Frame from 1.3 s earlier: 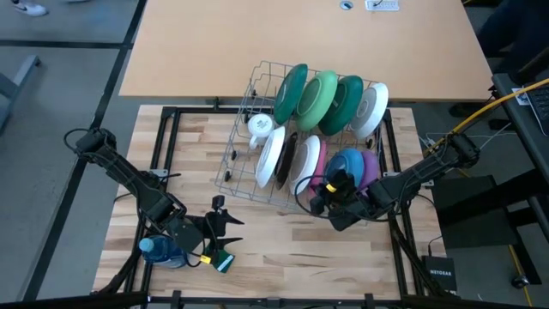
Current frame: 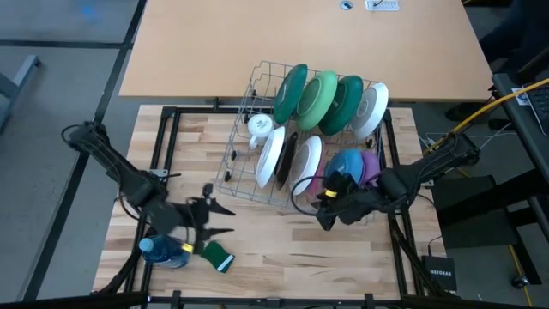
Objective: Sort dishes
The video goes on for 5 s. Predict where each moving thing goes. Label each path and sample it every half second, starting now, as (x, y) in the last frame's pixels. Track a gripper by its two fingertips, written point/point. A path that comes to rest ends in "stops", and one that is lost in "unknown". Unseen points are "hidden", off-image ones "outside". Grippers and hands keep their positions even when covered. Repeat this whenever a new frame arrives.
robot's left gripper: (237, 216)/(236, 230) (205, 176)/(203, 190) (207, 169)/(210, 180) (214, 168)/(217, 177) (212, 164)/(216, 174) (202, 156)/(205, 166) stops
robot's right gripper: (312, 204)/(317, 198) (336, 177)/(341, 168) (349, 172)/(355, 164) (324, 224)/(323, 215) (334, 210)/(329, 199) (351, 195)/(347, 184) (365, 198)/(360, 189) (363, 199)/(358, 189) (356, 201)/(352, 192) stops

